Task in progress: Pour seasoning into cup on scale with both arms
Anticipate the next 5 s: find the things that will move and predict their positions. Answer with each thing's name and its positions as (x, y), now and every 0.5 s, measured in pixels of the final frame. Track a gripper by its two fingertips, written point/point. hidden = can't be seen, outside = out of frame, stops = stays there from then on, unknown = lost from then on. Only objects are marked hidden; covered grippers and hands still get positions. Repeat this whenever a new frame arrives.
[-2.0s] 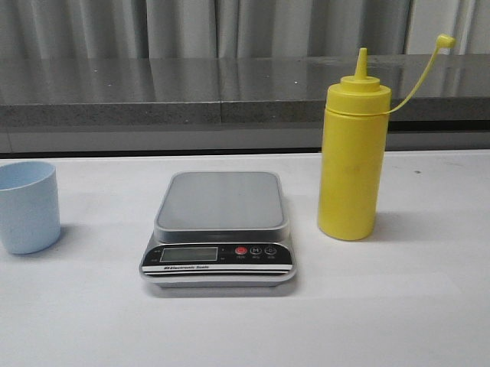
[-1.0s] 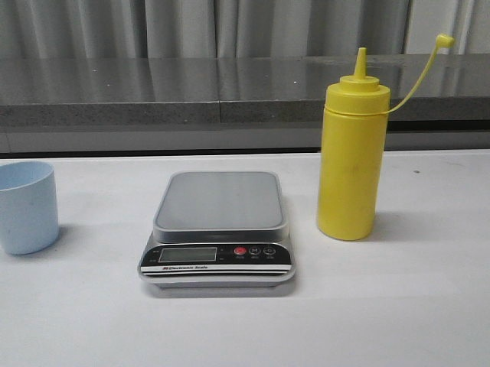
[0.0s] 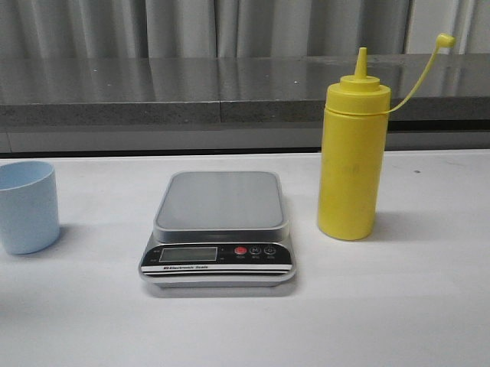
light blue cup: (24, 207) (24, 207) (24, 207) (25, 207) (40, 186) (120, 112) (201, 131) (207, 158) (207, 159) (207, 162) (207, 164)
robot's left gripper: outside outside outside outside outside (76, 87)/(78, 87) (169, 119)/(171, 119) (174, 140)/(176, 140) (174, 141)/(175, 140) (170, 141)/(178, 141) (156, 142)/(192, 141)

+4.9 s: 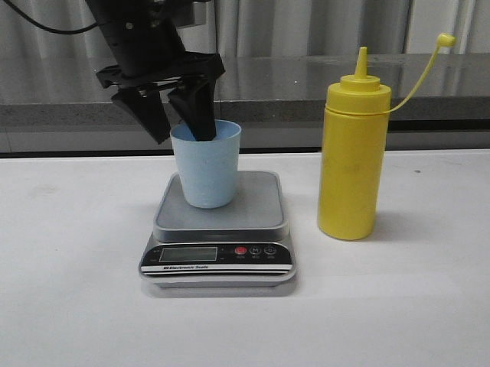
robot's left gripper: (157, 143)/(190, 142) (123, 61)/(162, 56) outside outside stops
robot's right gripper: outside outside outside outside outside outside outside outside outside outside (419, 134)/(468, 119)

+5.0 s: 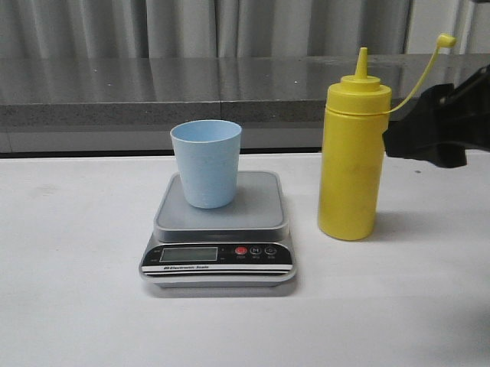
yellow squeeze bottle: (353, 154) (352, 153) (352, 153) (352, 152) (352, 152) (341, 132) (324, 111) (324, 98) (307, 94) (305, 83) (317, 74)
robot's right gripper: (419, 134)/(468, 119) (357, 162)/(399, 144) (348, 161)/(398, 138) (332, 153)/(380, 132) (335, 150)/(375, 133) (316, 135)/(348, 105) (308, 122)/(323, 81) (316, 105)/(313, 59) (304, 113)/(287, 70) (303, 103)/(281, 62) (307, 102)/(309, 57)

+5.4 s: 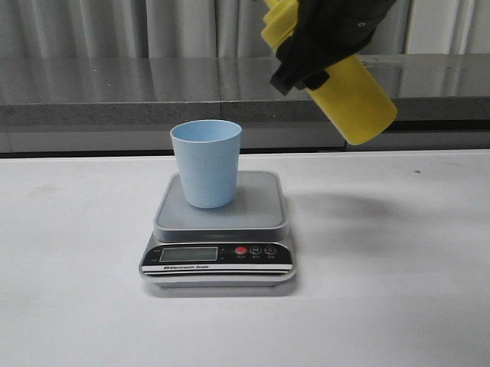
yellow squeeze bottle: (327, 67) (371, 75) (373, 63) (362, 60) (377, 85) (371, 93) (353, 126) (344, 147) (342, 149) (344, 150) (350, 152)
robot's right gripper: (302, 69)/(331, 31) (350, 70)/(389, 53) (357, 56)/(392, 46) (346, 50)/(379, 42) (367, 75)/(405, 61) (359, 72)/(397, 56) (330, 126)/(365, 111) (330, 137)/(364, 123) (325, 147)/(359, 133) (326, 162)/(368, 145) (354, 165)/(401, 150)

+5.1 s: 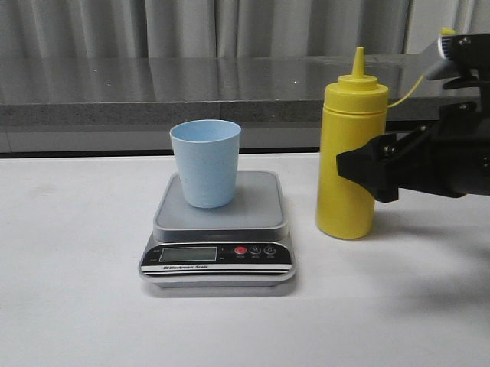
robot's right gripper: (362, 163)/(411, 148) (430, 106)/outside outside outside stops

